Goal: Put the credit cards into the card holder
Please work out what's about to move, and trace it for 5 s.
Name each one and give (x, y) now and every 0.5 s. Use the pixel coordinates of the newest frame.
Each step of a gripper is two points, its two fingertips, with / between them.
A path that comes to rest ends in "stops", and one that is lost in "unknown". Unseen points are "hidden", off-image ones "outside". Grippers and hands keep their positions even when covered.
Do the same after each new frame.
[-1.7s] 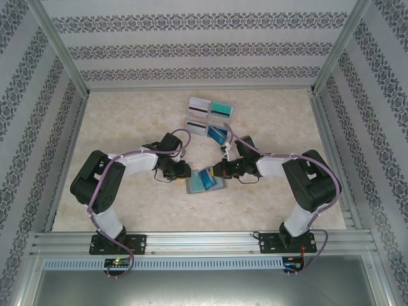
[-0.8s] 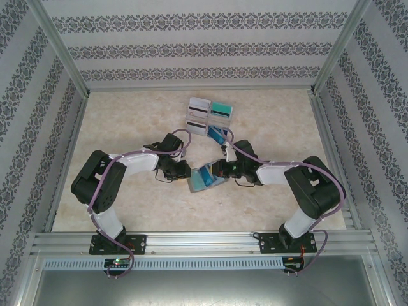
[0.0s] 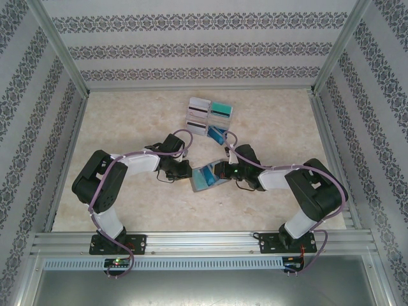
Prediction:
robot's right gripper: (213, 170)/(214, 170) (211, 171)/(212, 171) (216, 167)/(217, 168) (215, 170)/(215, 170) (220, 169)/(220, 169) (219, 171)/(219, 171) (216, 168)/(216, 168) (217, 172)/(218, 172) (221, 175)/(221, 175) (223, 177)/(223, 177) (216, 178)/(217, 178)

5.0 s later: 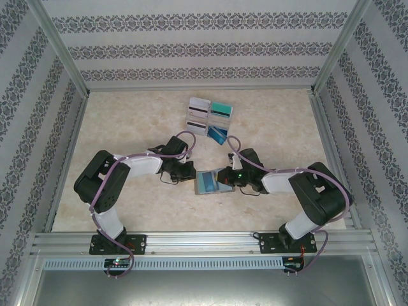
grey card holder wallet: (214, 181) (214, 181) (214, 181) (213, 181) (212, 182) (200, 171) (191, 171) (186, 171) stops
blue credit card: (209, 182) (206, 182) (203, 182) (204, 183) (206, 186) (203, 179) (198, 173) (196, 169) stops
robot's left gripper: (194, 178)/(195, 178) (194, 178)/(195, 178) (184, 178)/(194, 177) (198, 156)/(201, 156) (194, 178)/(196, 178) (191, 188)/(193, 188) (202, 187)/(205, 187) (186, 171)/(189, 171) (173, 179)/(175, 178) (171, 177)/(174, 176) (178, 153)/(185, 151)
robot's right gripper: (216, 178)/(216, 178) (210, 178)/(210, 178) (211, 169)/(215, 169) (224, 197)/(227, 197) (225, 196)/(227, 196) (209, 170)/(211, 170) (199, 155)/(201, 155) (194, 154)/(196, 153) (195, 167)/(197, 167) (197, 166)/(200, 166) (217, 140)/(224, 140)

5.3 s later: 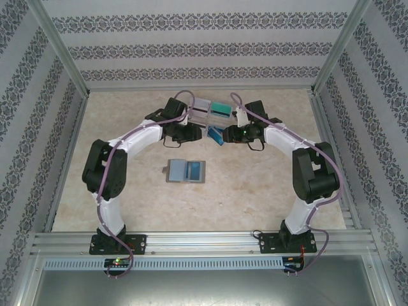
blue credit card: (217, 135) (217, 135) (217, 135) (217, 135) (217, 135) (215, 129) (214, 122) (214, 119) (216, 121) (215, 122) (209, 134)
robot's left gripper: (192, 139)/(200, 138) (202, 141)/(210, 139) (209, 137)/(216, 136) (209, 138)/(217, 137) (208, 138)/(215, 137) (208, 128)/(213, 125) (206, 121)/(209, 117) (210, 114)/(211, 114) (213, 116)/(213, 116) (213, 116)/(213, 116) (193, 131)/(198, 127)
robot's right gripper: (223, 138)/(231, 138) (223, 138)/(230, 139) (222, 137)/(228, 138) (223, 138)/(224, 138) (223, 137)/(224, 137) (221, 134)/(221, 134) (219, 127)/(219, 127) (218, 125)/(221, 126) (221, 120)/(224, 122) (217, 123)/(219, 124) (209, 139)/(209, 139)

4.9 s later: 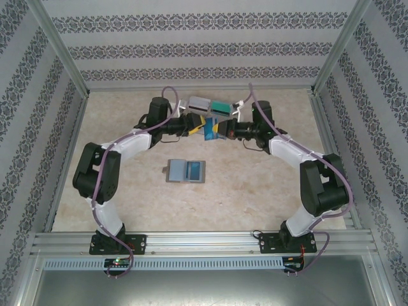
blue credit card: (211, 129) (195, 168) (190, 174) (189, 172) (188, 170) (187, 169) (190, 171) (188, 170) (185, 168) stops
robot's left gripper: (200, 126)/(205, 122) (168, 164)/(176, 161) (165, 174)/(170, 172) (165, 174)/(170, 173) stops
robot's right gripper: (213, 130)/(213, 130) (193, 175)/(193, 175) (195, 173)/(195, 173) (193, 170)/(193, 170) (192, 170)/(192, 170) (190, 168)/(190, 168) (194, 171)/(194, 171) (192, 169)/(192, 169) (188, 167)/(189, 167) (185, 167)/(185, 167) (187, 168)/(191, 168)

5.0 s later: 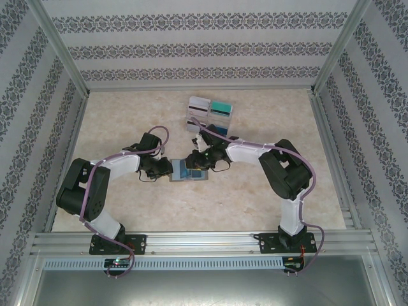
blue credit card: (197, 169) (197, 169) (197, 168) (197, 168) (197, 168) (197, 168) (197, 168) (195, 168) (192, 167) (183, 169) hidden
robot's left gripper: (168, 174)/(171, 173) (169, 174)/(171, 173) (169, 174)/(171, 173) (169, 173)/(172, 172) (169, 173)/(172, 172) (166, 164)/(174, 162) (182, 168)/(186, 167) (181, 175)/(182, 174) (182, 174)/(183, 174) (176, 172)/(178, 171) (158, 167)/(160, 167)
robot's right gripper: (187, 168)/(191, 168) (190, 167)/(195, 168) (189, 170)/(193, 170) (184, 170)/(188, 170) (181, 170)/(185, 170) (198, 162)/(204, 163) (198, 167)/(204, 168) (195, 168)/(201, 169) (191, 166)/(197, 167) (185, 162)/(190, 164) (172, 163)/(177, 164)

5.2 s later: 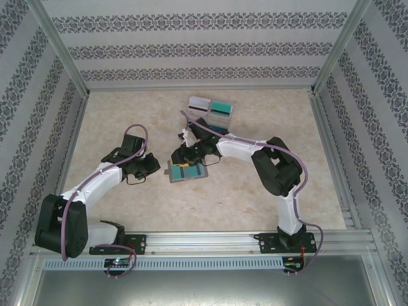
robot's left gripper: (156, 168)/(158, 167) (157, 160)/(163, 158) (164, 159)/(170, 156) (183, 166)/(188, 164) (184, 168)/(188, 167) (185, 168)/(188, 167) (185, 168)/(188, 167) (185, 168)/(188, 167) (186, 168)/(188, 167) (186, 168)/(188, 167) (159, 166)/(164, 164)
robot's right gripper: (172, 163)/(177, 164) (197, 136)/(202, 138) (206, 143)/(211, 144) (197, 168)/(202, 170) (199, 167)/(205, 169) (201, 166)/(207, 167) (200, 166)/(206, 167) (198, 168)/(205, 169) (195, 167)/(201, 168) (188, 160)/(193, 162) (173, 163)/(178, 164)

